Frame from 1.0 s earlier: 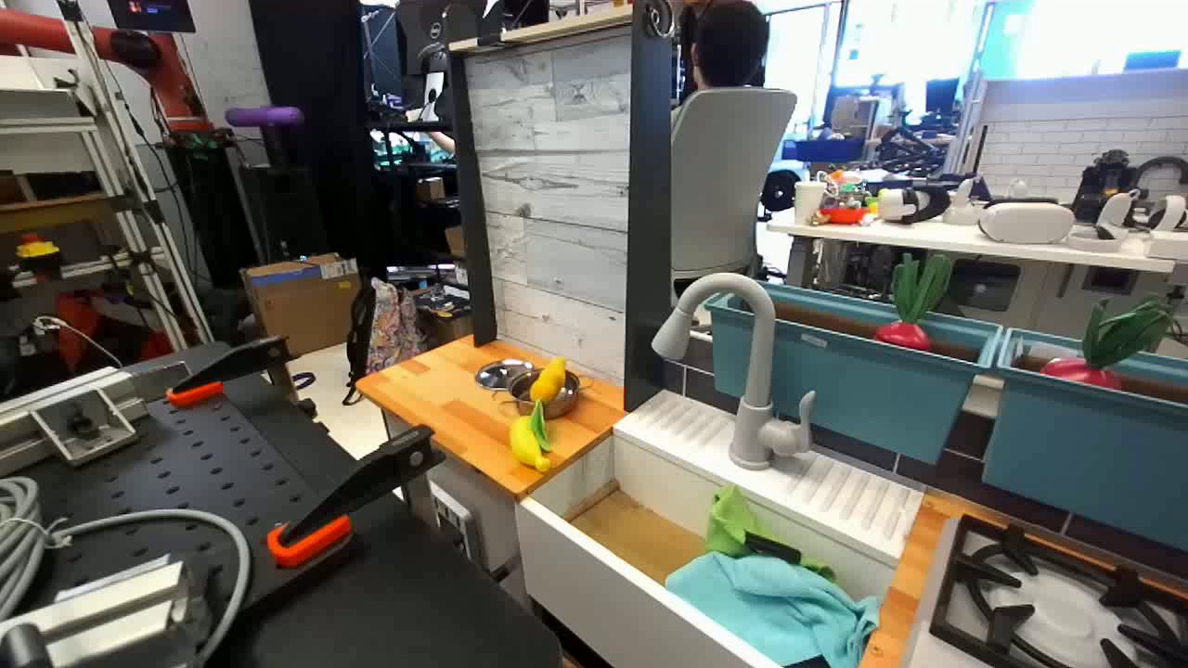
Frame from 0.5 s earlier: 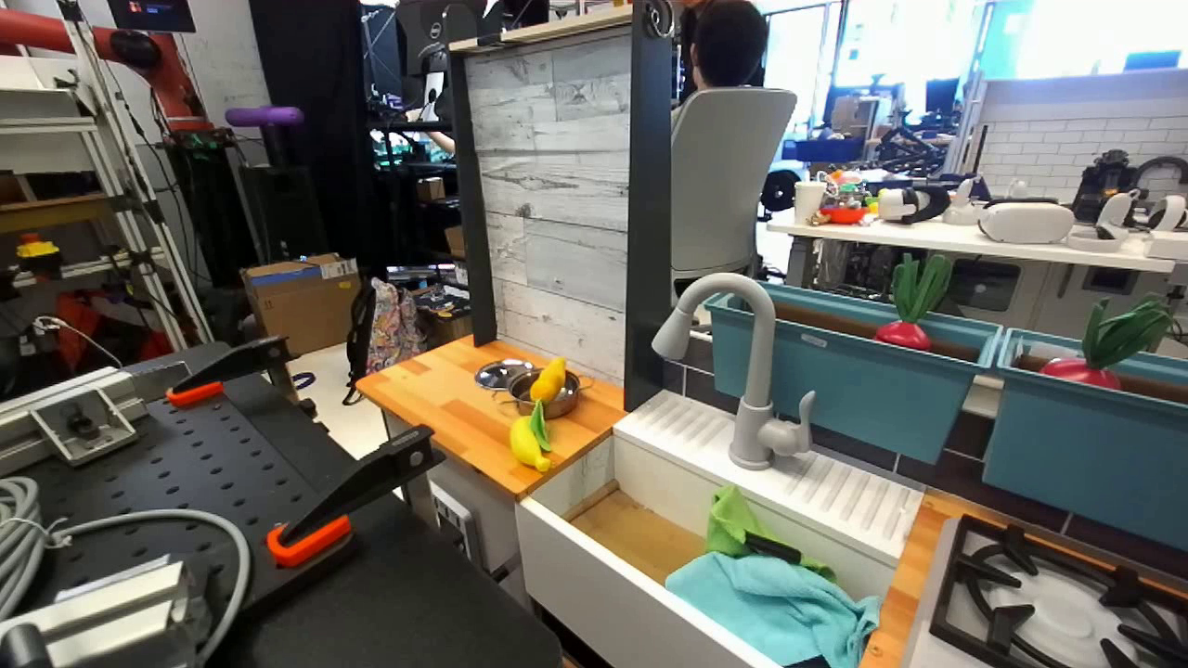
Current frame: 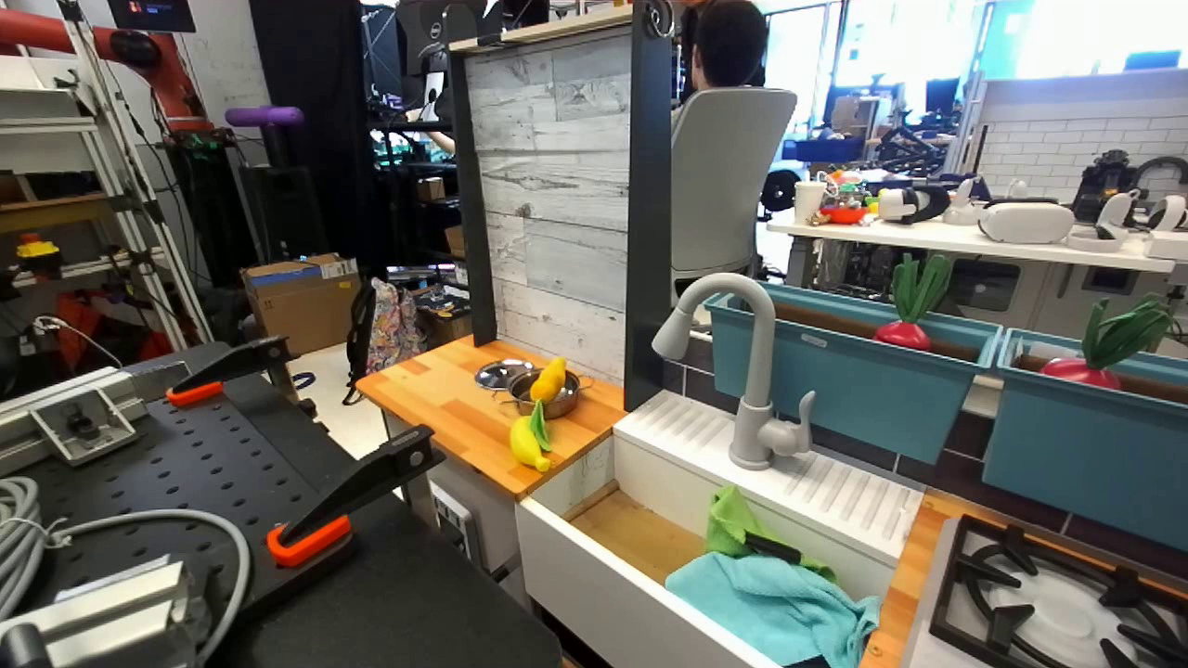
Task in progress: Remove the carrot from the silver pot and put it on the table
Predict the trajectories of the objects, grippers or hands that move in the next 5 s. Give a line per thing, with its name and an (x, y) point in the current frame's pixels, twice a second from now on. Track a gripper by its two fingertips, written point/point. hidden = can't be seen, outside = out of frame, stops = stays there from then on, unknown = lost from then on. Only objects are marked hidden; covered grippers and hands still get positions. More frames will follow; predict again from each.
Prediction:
orange plush carrot with green leaves: (546, 392) (546, 392) (546, 392) (546, 392) (546, 392) (546, 392) (546, 392) (546, 393) (547, 398) (545, 388) (516, 360)
gripper: outside outside (464, 175)/(413, 166) (495, 265)/(450, 243) (535, 315)/(493, 290) (560, 360)/(520, 335) (564, 382)/(527, 359) (555, 388)/(538, 378) (554, 387)/(553, 387) (551, 380)/(551, 380) (520, 342)/(519, 342)

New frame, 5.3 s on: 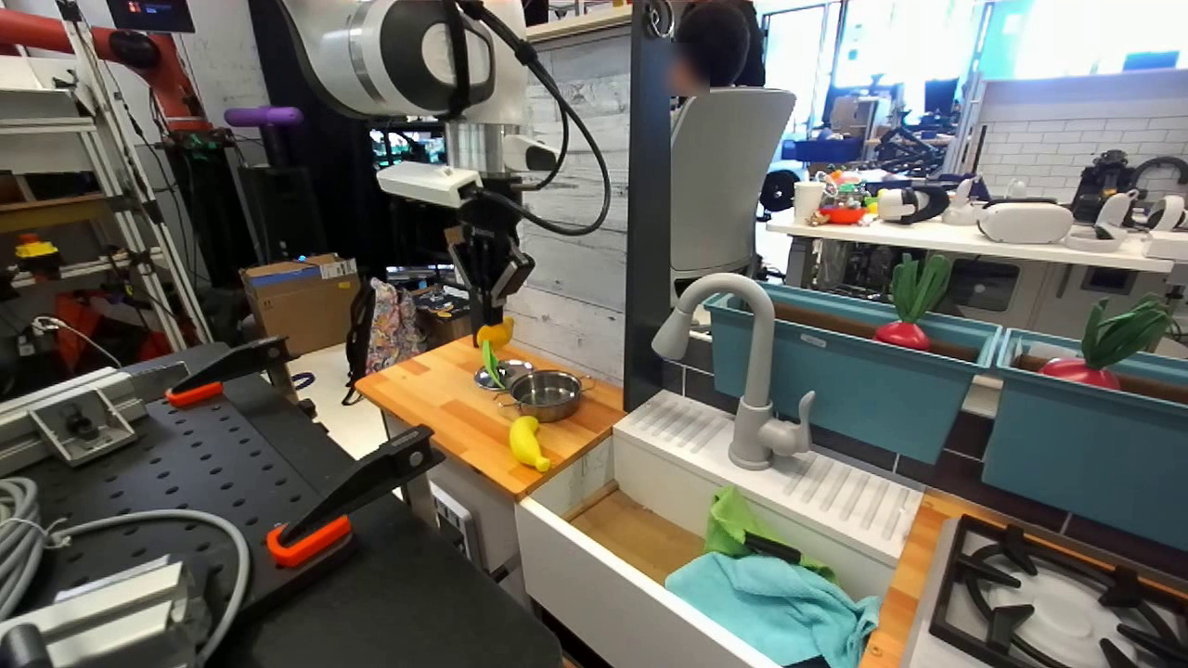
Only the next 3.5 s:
orange plush carrot with green leaves: (494, 341) (471, 339) (472, 355) (482, 381) (487, 403) stops
gripper: (495, 323)/(494, 323) (465, 316)/(465, 316) (467, 338)/(467, 338) (488, 363)/(488, 362) (493, 394)/(492, 393) (511, 398)/(484, 387) (530, 363)/(485, 347) (508, 294)/(459, 283)

